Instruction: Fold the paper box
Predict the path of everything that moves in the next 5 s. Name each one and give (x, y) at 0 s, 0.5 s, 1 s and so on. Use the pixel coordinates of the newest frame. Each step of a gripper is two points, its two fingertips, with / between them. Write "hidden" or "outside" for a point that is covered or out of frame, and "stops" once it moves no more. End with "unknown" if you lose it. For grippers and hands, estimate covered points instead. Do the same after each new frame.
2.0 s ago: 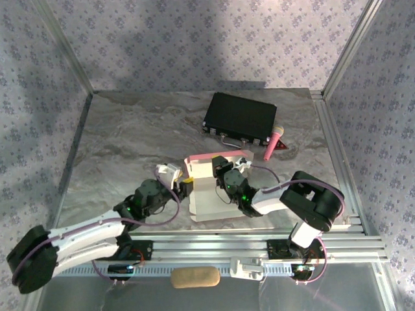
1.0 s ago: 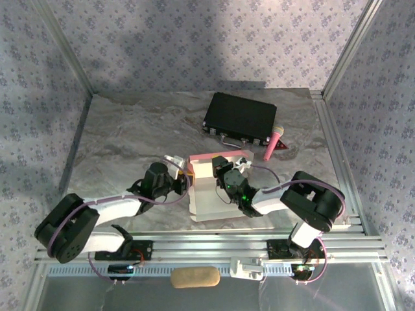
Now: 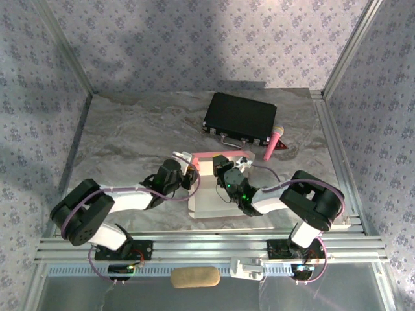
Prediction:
pink and white paper box: (220, 183) (220, 182) (220, 180) (222, 179) (222, 172) (218, 175) (214, 181) (209, 186) (209, 186) (209, 181) (208, 171)
robot's left gripper: (191, 168)/(196, 170) (195, 165)/(195, 165) (195, 162)/(197, 163) (197, 160)/(197, 160) (191, 162)/(191, 162) (187, 161)/(187, 161) (177, 169)/(177, 169) (176, 175)/(176, 175) (176, 174)/(176, 174) (177, 169)/(177, 169) (178, 159)/(178, 159)
robot's right gripper: (214, 156)/(214, 156) (217, 154)/(217, 155) (218, 153)/(218, 154) (219, 152)/(219, 153) (222, 147)/(224, 158) (243, 140)/(251, 152) (240, 146)/(251, 155) (226, 141)/(238, 147) (222, 141)/(234, 146) (223, 139)/(234, 144) (226, 135)/(232, 139)

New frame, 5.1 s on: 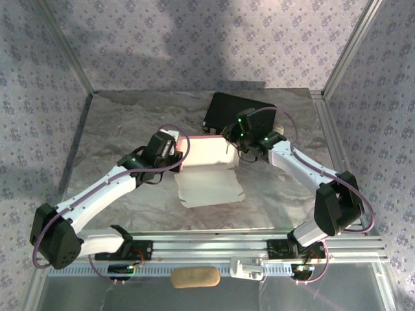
pink and white paper box: (208, 169) (209, 160) (206, 151) (207, 150) (207, 148) (206, 146) (207, 146) (208, 147) (209, 148) (209, 150) (207, 152)
robot's left gripper: (178, 156)/(178, 156) (178, 150)/(178, 150) (174, 142)/(174, 142) (174, 140)/(174, 140) (173, 140)/(173, 140) (173, 140)/(173, 140) (173, 139)/(173, 139) (174, 140)/(174, 140) stops
robot's right gripper: (225, 134)/(231, 138) (226, 119)/(233, 130) (242, 134)/(249, 142) (234, 146)/(241, 152) (228, 137)/(234, 142) (229, 135)/(233, 138) (233, 130)/(235, 135) (232, 132)/(233, 137) (231, 130)/(230, 135) (224, 136)/(225, 140) (221, 131)/(223, 137)

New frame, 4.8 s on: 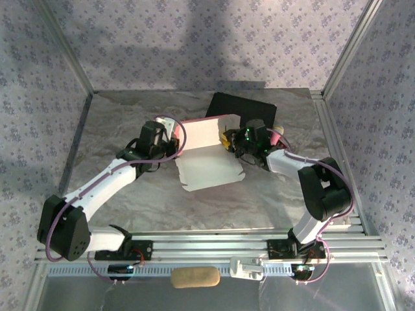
pink and white paper box: (209, 152) (205, 150) (204, 144) (204, 145) (202, 147) (200, 150) (196, 152) (199, 157) (200, 160) (198, 164) (196, 167)
robot's left gripper: (177, 142)/(177, 142) (171, 139)/(171, 139) (175, 136)/(175, 136) (177, 134)/(177, 134) (177, 134)/(177, 134) (178, 135)/(178, 135) (176, 136)/(176, 136) (179, 144)/(179, 144) (180, 150)/(180, 150) (178, 154)/(178, 154) (174, 161)/(174, 161)
robot's right gripper: (222, 136)/(223, 141) (242, 117)/(245, 121) (247, 121)/(249, 123) (239, 124)/(240, 125) (236, 125)/(237, 125) (231, 131)/(233, 130) (227, 133)/(230, 132) (228, 140)/(232, 140) (227, 147)/(233, 148) (227, 156)/(232, 158) (222, 163)/(228, 165)

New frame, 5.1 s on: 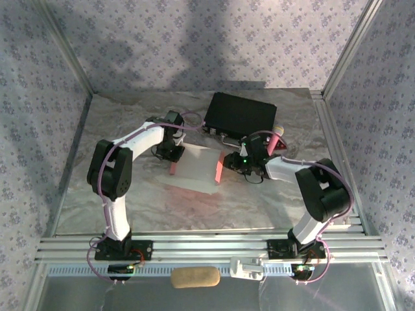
pink and white paper box: (195, 168) (194, 168) (193, 170) (192, 170) (191, 171) (191, 173) (192, 174) (193, 176) stops
robot's right gripper: (223, 164)/(229, 166) (221, 164)/(226, 167) (217, 167)/(222, 170) (215, 171)/(222, 173) (215, 174)/(219, 175) (217, 178)/(223, 181) (218, 182)/(220, 183) (220, 181)/(221, 182) (224, 172)/(225, 172) stops

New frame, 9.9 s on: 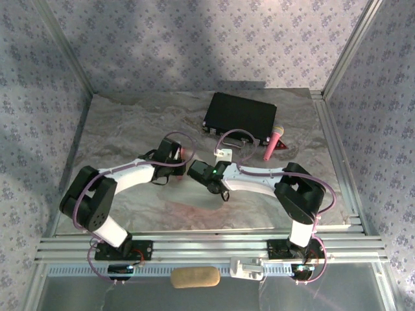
pink and white paper box: (197, 181) (197, 183) (198, 184) (198, 183) (198, 182) (201, 182) (203, 179) (202, 178) (205, 179) (208, 176) (209, 178)
robot's left gripper: (176, 166)/(182, 166) (180, 165)/(180, 165) (172, 159)/(187, 159) (176, 162)/(185, 162) (181, 161)/(181, 161) (174, 157)/(188, 158) (176, 165)/(183, 166) (180, 165)/(180, 165) stops
robot's right gripper: (227, 171)/(228, 171) (227, 171)/(228, 171) (229, 172)/(229, 172) (229, 172)/(229, 172) (228, 171)/(229, 171) (230, 171)/(231, 171) (227, 166)/(228, 166) (230, 165)/(231, 165) (228, 167)/(233, 167) (228, 159)/(237, 160) (230, 163)/(237, 163)

